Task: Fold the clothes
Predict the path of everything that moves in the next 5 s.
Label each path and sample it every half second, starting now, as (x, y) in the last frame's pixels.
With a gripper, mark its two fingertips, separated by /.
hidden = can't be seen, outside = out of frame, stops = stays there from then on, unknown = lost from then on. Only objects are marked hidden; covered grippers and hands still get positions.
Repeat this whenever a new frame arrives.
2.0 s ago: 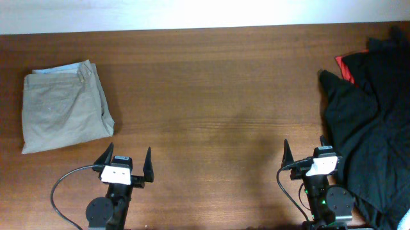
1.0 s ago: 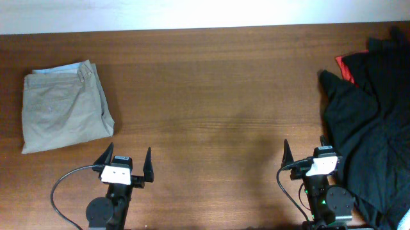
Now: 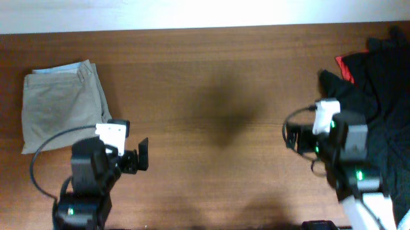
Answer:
black shorts: (373, 127) (373, 127) (375, 125) (292, 117) (278, 114) (264, 114) (206, 116) (205, 118) (199, 124) (206, 129) (231, 121)
robot's left gripper: (106, 136)/(143, 139) (109, 132)/(144, 135) (109, 132)/(144, 135) (109, 131)/(144, 134) (193, 132)/(217, 134) (213, 145)/(213, 145) (147, 156)/(170, 139) (161, 136)/(171, 125) (129, 176)/(146, 160) (126, 179)/(148, 160) (145, 149)/(153, 141)
robot's right gripper: (288, 124)/(322, 122) (324, 117)/(341, 120) (343, 99)/(344, 99) (215, 68)/(219, 66) (327, 115)/(359, 127) (326, 115)/(359, 127) (320, 114)/(352, 126) (320, 114)/(351, 127) (282, 106)/(307, 109) (291, 111)/(291, 111) (339, 112)/(339, 112)

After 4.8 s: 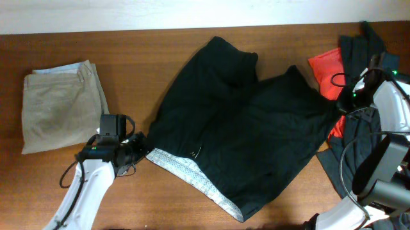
black shorts: (241, 130) (216, 108) (211, 104) (204, 110) (202, 111) (202, 111) (205, 113) (201, 112) (192, 110) (208, 110) (229, 110)
robot's left gripper: (127, 159)/(146, 143) (113, 89)/(124, 77) (186, 172)/(210, 159) (150, 177)/(150, 177) (181, 197)/(199, 174) (169, 186)/(171, 179) (153, 183)/(154, 183) (121, 113)/(121, 113) (89, 133)/(102, 110) (129, 146)/(146, 133) (153, 136)/(173, 119)
robot's right gripper: (341, 112)/(342, 112) (314, 106)/(314, 106) (311, 113)/(312, 114) (298, 129)/(299, 130) (303, 130)/(303, 130) (303, 131)/(303, 131) (330, 106)/(330, 106) (266, 53)/(266, 53) (264, 89)/(288, 93) (253, 110)/(253, 110) (297, 107)/(312, 112)

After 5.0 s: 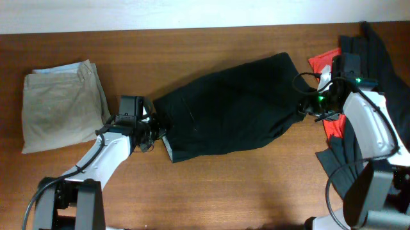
black shorts: (229, 110) (204, 116) (192, 121) (196, 124) (210, 126) (218, 128) (227, 130) (233, 132) (235, 137) (236, 141) (175, 121)
robot's left gripper: (153, 136)/(173, 119) (158, 131)/(158, 131) (150, 110)/(150, 110) (183, 102)/(184, 102) (183, 103)/(193, 98) (171, 124)/(182, 120) (178, 98)/(191, 93) (188, 125)/(189, 124) (180, 129)/(198, 123) (195, 122)/(220, 124) (217, 121)/(217, 121)
robot's right gripper: (297, 107)/(312, 112) (273, 109)/(273, 109) (174, 163)/(174, 163) (241, 131)/(241, 131) (277, 88)/(278, 88) (229, 155)/(239, 151) (277, 115)/(286, 115) (262, 138)/(272, 139) (255, 109)/(277, 107) (257, 116)/(280, 113) (264, 111)/(290, 107)

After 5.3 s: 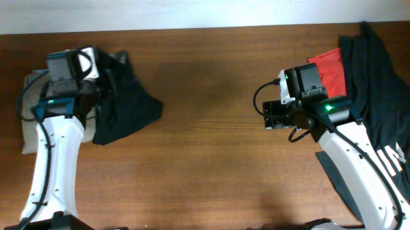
black shorts: (120, 101) (82, 100) (71, 103) (71, 108) stops
robot's left gripper: (106, 78)/(107, 78) (32, 85)/(32, 85) outside/(25, 92) (129, 110)/(160, 107) (120, 136)/(156, 140) (120, 144)/(155, 148) (120, 144)/(155, 149) (120, 144)/(155, 149) (113, 149)/(148, 150) (109, 146)/(143, 146) (109, 146)/(143, 146)
robot's right gripper: (265, 114)/(292, 110) (265, 114)/(292, 111) (265, 114)/(292, 111) (258, 104)/(291, 100) (290, 138)/(326, 141) (293, 144)/(328, 149) (288, 139)/(322, 138) stops

